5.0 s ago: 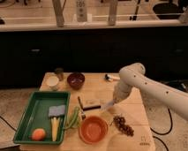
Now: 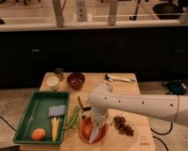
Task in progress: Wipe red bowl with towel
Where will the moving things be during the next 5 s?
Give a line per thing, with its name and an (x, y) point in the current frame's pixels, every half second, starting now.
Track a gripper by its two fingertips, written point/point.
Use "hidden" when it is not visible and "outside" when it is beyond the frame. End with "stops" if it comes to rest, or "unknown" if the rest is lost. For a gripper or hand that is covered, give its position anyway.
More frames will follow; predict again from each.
blue-gray folded towel: (95, 133) (94, 133) (94, 132) (93, 131) (93, 131) (93, 130) (92, 130) (92, 129) (92, 129) stops
robot's right gripper: (97, 127)/(96, 127) (97, 127)/(96, 126) (97, 125)/(96, 125) (98, 124)/(96, 124) (98, 123)/(97, 123) (97, 122)/(96, 122) (97, 122)/(95, 121) (96, 122)/(95, 122) stops

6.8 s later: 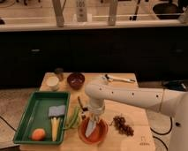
blue-gray folded towel: (91, 128) (94, 129) (98, 131) (98, 130) (91, 130) (89, 137) (97, 137) (96, 130) (89, 131) (90, 130) (93, 128)
robot's right gripper: (94, 123)/(93, 122) (93, 126)/(91, 126) (98, 134)/(96, 134) (103, 124)/(102, 123) (93, 122)/(91, 122) (89, 132)/(88, 132) (101, 132)/(99, 132) (98, 123)/(96, 123) (87, 124)/(85, 124) (91, 133)/(90, 133) (104, 128)/(103, 128)

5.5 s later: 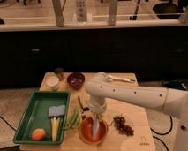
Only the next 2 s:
blue-gray folded towel: (96, 126) (90, 125) stops
robot's right gripper: (97, 122)/(95, 122) (91, 119)/(89, 119) stops

